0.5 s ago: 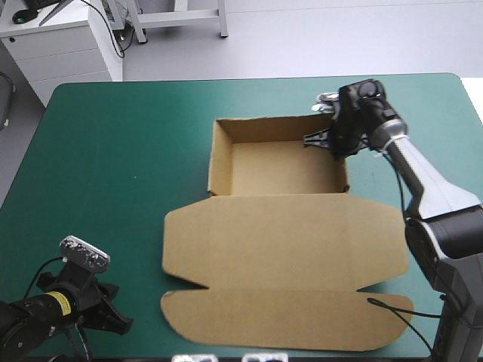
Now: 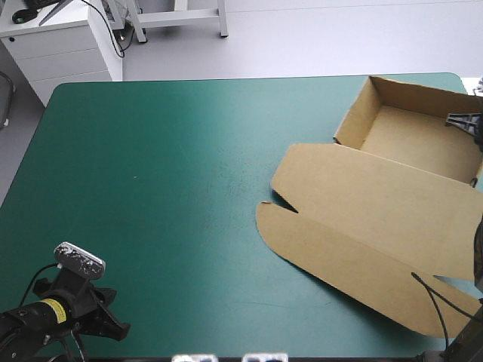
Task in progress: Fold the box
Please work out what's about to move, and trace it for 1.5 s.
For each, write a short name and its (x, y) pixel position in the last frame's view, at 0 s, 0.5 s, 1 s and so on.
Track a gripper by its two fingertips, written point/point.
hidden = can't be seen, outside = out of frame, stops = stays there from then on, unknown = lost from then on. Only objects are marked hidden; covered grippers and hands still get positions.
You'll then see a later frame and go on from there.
brown cardboard box: (400, 202) (424, 214) (433, 212) (433, 212)
right gripper: (478, 154)/(481, 156) outside outside (433, 202)/(465, 207)

